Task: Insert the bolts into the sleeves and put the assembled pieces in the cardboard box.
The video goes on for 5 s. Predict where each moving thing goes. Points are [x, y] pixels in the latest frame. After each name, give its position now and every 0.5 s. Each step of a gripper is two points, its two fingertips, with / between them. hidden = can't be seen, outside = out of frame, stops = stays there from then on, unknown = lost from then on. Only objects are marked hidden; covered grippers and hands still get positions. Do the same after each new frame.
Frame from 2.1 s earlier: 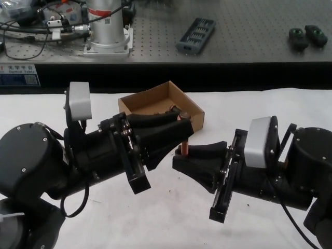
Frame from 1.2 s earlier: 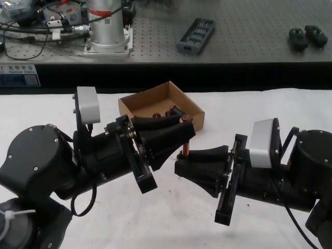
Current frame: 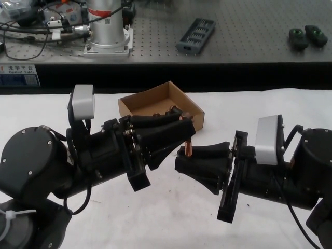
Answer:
copper bolt: [187, 133] [188, 134] [187, 126] [185, 114] [180, 123] [182, 128] [187, 128] [186, 126] [180, 123] [181, 128] [181, 131]
black sleeve: [183, 160] [184, 161] [182, 162] [181, 168] [183, 161] [183, 161] [182, 163] [182, 163] [182, 161] stops
left gripper: [193, 127]/[184, 118] [194, 127]/[185, 118] [192, 119]/[183, 109] [189, 108]/[179, 98] [187, 115]/[177, 106] [190, 120]/[181, 112] [195, 120]/[187, 111] [194, 119]/[185, 109] [188, 117]/[178, 107] [188, 120]/[179, 110] [189, 121]/[179, 112]
right gripper: [176, 164]/[181, 152] [177, 165]/[182, 153] [175, 167]/[179, 154] [175, 172]/[179, 159] [176, 165]/[180, 152] [176, 165]/[181, 151] [176, 168]/[180, 154] [175, 168]/[179, 154] [175, 166]/[179, 152] stops

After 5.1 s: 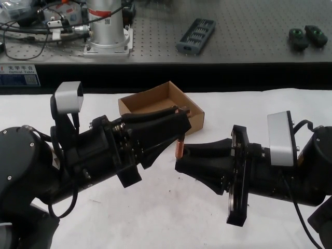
copper bolt: [182, 131] [182, 130] [179, 126] [150, 126] [107, 160] [74, 199] [63, 221] [66, 230] [66, 234] [66, 236] [70, 239]
black sleeve: [183, 160] [184, 160] [183, 166] [183, 170] [184, 171] [184, 171] [184, 171] [184, 171] [183, 171] stops
left gripper: [189, 121]/[179, 112] [189, 120]/[180, 112] [186, 117]/[177, 108] [157, 113]/[150, 107] [116, 148]/[111, 142] [85, 193]/[79, 187] [75, 219]/[68, 213] [77, 228]/[70, 221] [77, 233]/[69, 226] [76, 235]/[69, 228] [79, 237]/[72, 230]
right gripper: [176, 165]/[181, 150] [176, 164]/[181, 149] [176, 171]/[180, 156] [177, 175]/[180, 160] [177, 176]/[181, 161] [177, 176]/[181, 161] [177, 176]/[181, 161] [177, 176]/[181, 161] [177, 176]/[180, 162] stops

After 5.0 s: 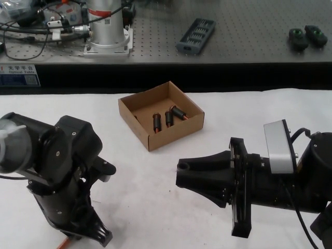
copper bolt: [70, 239] [85, 169] [106, 136] [126, 114] [139, 134] [153, 155] [152, 153] [155, 155] [159, 161] [163, 170] [164, 179]
black sleeve: [183, 174] [183, 174] [182, 174] [180, 175] [172, 179] [163, 182] [162, 186] [162, 185] [164, 185] [165, 186] [165, 187]
left gripper: [79, 237]/[72, 230] [91, 163]/[82, 158] [115, 131]/[103, 125] [136, 109]/[122, 103] [148, 130]/[136, 123] [160, 151]/[150, 142] [159, 149]/[149, 141] [163, 151]/[153, 142] [167, 156]/[158, 146] [171, 166]/[162, 155] [171, 171]/[163, 155]
right gripper: [176, 179]/[180, 164] [176, 179]/[180, 164] [176, 179]/[179, 165] [174, 180]/[177, 166] [165, 185]/[168, 170] [157, 189]/[159, 173] [155, 193]/[157, 176] [156, 192]/[158, 176] [158, 191]/[160, 175] [159, 193]/[161, 176] [160, 193]/[161, 176]

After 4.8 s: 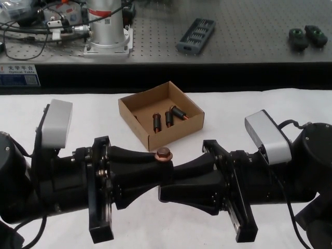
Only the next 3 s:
copper bolt: [164, 173] [164, 187] [177, 178] [182, 127] [187, 77] [181, 94] [175, 107]
black sleeve: [165, 187] [165, 186] [177, 175] [181, 123] [186, 70] [179, 88] [173, 102]
left gripper: [172, 169]/[163, 158] [170, 174]/[162, 150] [152, 147]/[147, 135] [120, 126]/[115, 118] [96, 135]/[91, 128] [96, 154]/[93, 147] [97, 159]/[94, 152]
right gripper: [160, 194]/[161, 177] [159, 193]/[161, 176] [172, 179]/[174, 165] [174, 124]/[176, 115] [178, 69]/[181, 60] [172, 88]/[180, 82] [167, 102]/[176, 99]

